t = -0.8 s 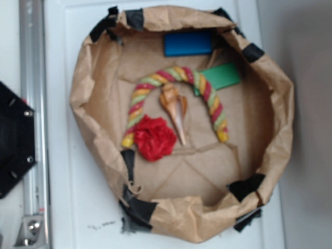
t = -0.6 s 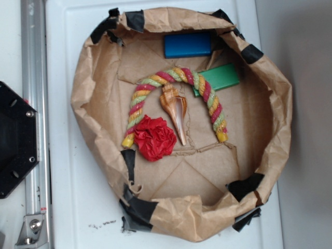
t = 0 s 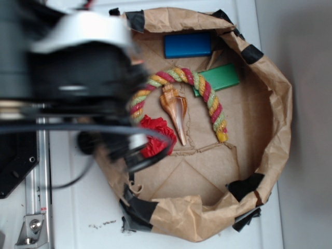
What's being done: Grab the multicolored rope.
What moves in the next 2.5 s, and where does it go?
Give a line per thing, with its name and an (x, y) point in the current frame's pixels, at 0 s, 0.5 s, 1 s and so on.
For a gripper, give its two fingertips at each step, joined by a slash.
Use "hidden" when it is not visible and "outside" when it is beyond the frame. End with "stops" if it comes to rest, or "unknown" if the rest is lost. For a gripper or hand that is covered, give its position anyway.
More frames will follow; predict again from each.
multicolored twisted rope: (176, 75) (174, 77) (177, 77) (184, 75) (195, 77) (216, 80)
red crumpled paper: (155, 138) (149, 138) (147, 139) (149, 139) (150, 140) (154, 141)
black robot gripper: (106, 122)/(122, 78) (158, 110)/(177, 75) (196, 100)/(214, 74) (209, 96)/(222, 79) (217, 94)/(227, 82) (238, 94)/(250, 78)

